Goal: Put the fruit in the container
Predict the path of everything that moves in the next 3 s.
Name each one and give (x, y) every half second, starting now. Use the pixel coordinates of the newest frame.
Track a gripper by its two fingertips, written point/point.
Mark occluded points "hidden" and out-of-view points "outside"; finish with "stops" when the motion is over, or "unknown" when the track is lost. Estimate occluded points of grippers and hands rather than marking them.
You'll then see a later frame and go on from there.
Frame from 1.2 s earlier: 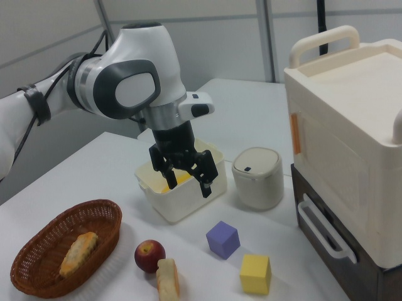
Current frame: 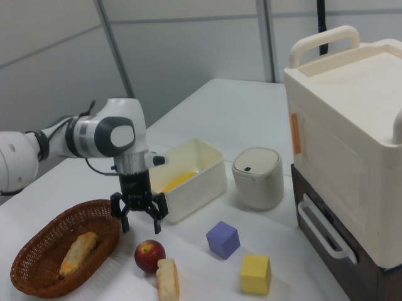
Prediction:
red apple: (150, 256) (151, 255) (153, 243) (158, 194) (163, 144) (179, 151) (196, 167)
gripper: (158, 233)/(129, 232) (166, 251)/(138, 253) (165, 243)/(140, 245) (158, 192)/(133, 194) (171, 143)/(154, 135) (173, 142)/(155, 130) (183, 173)/(161, 165)

